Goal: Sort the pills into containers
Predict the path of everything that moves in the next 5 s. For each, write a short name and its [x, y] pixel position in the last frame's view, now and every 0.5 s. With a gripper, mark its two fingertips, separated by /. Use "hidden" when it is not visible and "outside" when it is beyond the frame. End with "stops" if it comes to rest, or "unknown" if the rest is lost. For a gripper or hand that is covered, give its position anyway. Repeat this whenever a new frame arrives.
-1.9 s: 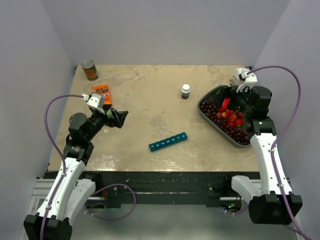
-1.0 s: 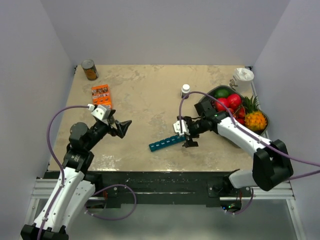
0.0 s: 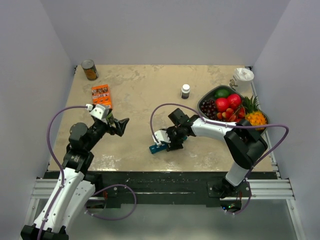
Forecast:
teal weekly pill organizer: [168, 143] [169, 143] [171, 140] [172, 140] [173, 140] [174, 140] stops
robot's left gripper: [112, 109]/[128, 118] [116, 111]/[131, 120] [129, 117]/[139, 129] [145, 129]/[151, 144] [149, 133]/[153, 146] [150, 130]/[153, 136] [155, 136]/[155, 136] [157, 137]/[157, 137] [157, 142]/[157, 142] [157, 134]/[157, 134] [154, 134]/[159, 138]
robot's right gripper: [171, 149]/[167, 139] [171, 148]/[167, 139] [172, 145]/[170, 138] [173, 143]/[172, 136] [173, 143]/[172, 136] [175, 144]/[173, 136] [175, 146]/[174, 134] [176, 145]/[174, 135] [176, 146]/[174, 135] [175, 145]/[174, 135] [178, 146]/[177, 134]

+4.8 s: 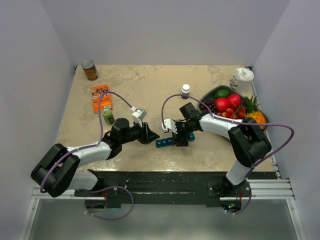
robot's left gripper: [156, 134]/[159, 136] [157, 133]/[161, 138] [169, 142]/[170, 143] [170, 141]/[170, 141] [170, 139]/[170, 139] [169, 141]/[169, 141] [169, 142]/[169, 142] [167, 145]/[167, 145] [162, 143]/[164, 144] [164, 131]/[166, 132] [166, 130]/[168, 131]
robot's right gripper: [177, 145]/[176, 133] [178, 146]/[176, 135] [177, 145]/[175, 137] [176, 145]/[175, 138] [174, 144]/[174, 137] [174, 143]/[174, 137] [174, 142]/[175, 135] [174, 139]/[175, 131] [174, 136]/[177, 125] [172, 135]/[174, 123] [172, 136]/[173, 124]

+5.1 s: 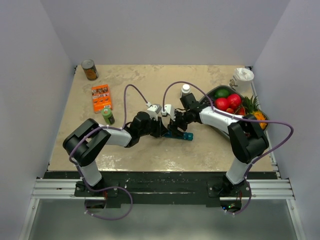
teal weekly pill organizer: [174, 135] [174, 134] [174, 134] [174, 132] [173, 130] [172, 128] stops
robot's left gripper: [166, 130]/[168, 130] [167, 129]/[168, 130] [167, 130]/[168, 130] [168, 131]/[168, 131] [169, 132]/[169, 132] [169, 132]/[170, 132] [169, 132]/[170, 132] [167, 132]/[169, 133] [162, 134]/[165, 135] [159, 135]/[166, 140] [162, 137]/[169, 141]
robot's right gripper: [172, 136]/[174, 125] [171, 138]/[173, 125] [172, 137]/[173, 126] [175, 134]/[176, 124] [174, 130]/[176, 122] [173, 127]/[176, 119] [170, 124]/[173, 116] stops

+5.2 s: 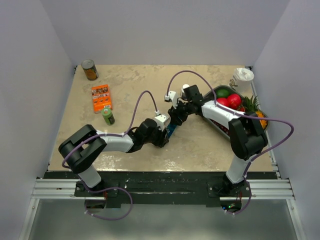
teal weekly pill organizer: [170, 130] [173, 129] [176, 128] [175, 127] [175, 127] [176, 126] [176, 125] [175, 125] [173, 124] stops
robot's left gripper: [162, 136]/[168, 140] [163, 135]/[169, 140] [165, 134]/[170, 138] [164, 132]/[169, 137] [164, 132]/[169, 137] [164, 132]/[169, 137] [164, 132]/[169, 136] [162, 130]/[168, 135] [151, 117]/[163, 125] [130, 106]/[147, 113] [115, 112]/[134, 116]
robot's right gripper: [171, 123]/[174, 117] [169, 125]/[172, 120] [169, 124]/[172, 120] [177, 113]/[179, 110] [182, 117]/[182, 116] [185, 115]/[185, 115] [185, 118]/[185, 118] [187, 116]/[187, 116] [189, 113]/[191, 110] [191, 116]/[198, 102] [191, 110]/[202, 96]

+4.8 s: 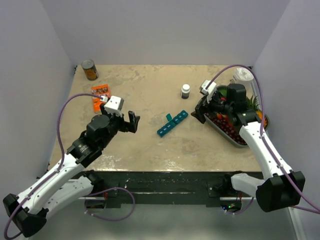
dark pill bottle with green cap: hidden [108, 116] [108, 116] [108, 116] [108, 116] [108, 116] [111, 116] [127, 122] [151, 131] [166, 135] [172, 134]
robot's left gripper: [121, 111]/[139, 116] [111, 115]/[129, 118] [106, 120]/[125, 120] [99, 111]/[118, 110] [97, 111]/[113, 108] [101, 112]/[113, 111] [103, 113]/[112, 112] [118, 115]/[127, 116] [147, 128]/[153, 131] [159, 129]/[164, 132] [168, 130]/[174, 132]
robot's right gripper: [192, 113]/[202, 99] [188, 116]/[197, 102] [187, 125]/[195, 110] [188, 126]/[195, 111] [188, 127]/[195, 112] [188, 128]/[195, 113] [188, 128]/[195, 113] [188, 131]/[193, 115] [186, 137]/[188, 120] [183, 140]/[184, 123] [176, 144]/[175, 128]

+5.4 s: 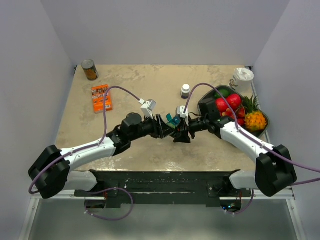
dark pill bottle with green cap: [176, 132] [176, 134] [175, 137] [176, 139] stops
robot's left gripper: [169, 128]/[175, 129] [166, 129]/[172, 131] [146, 119]/[157, 133] [158, 132]/[162, 149] [168, 133]/[170, 148] [173, 133]/[174, 144] [173, 133]/[174, 146] [173, 134]/[175, 144] [166, 138]/[173, 135] [153, 134]/[163, 144] [158, 135]/[163, 155]
robot's right gripper: [174, 140]/[174, 132] [173, 141]/[173, 132] [176, 145]/[175, 136] [177, 147]/[176, 138] [178, 148]/[176, 138] [178, 148]/[176, 139] [178, 148]/[176, 139] [178, 149]/[176, 139] [176, 146]/[175, 136] [178, 144]/[177, 135] [179, 146]/[178, 137]

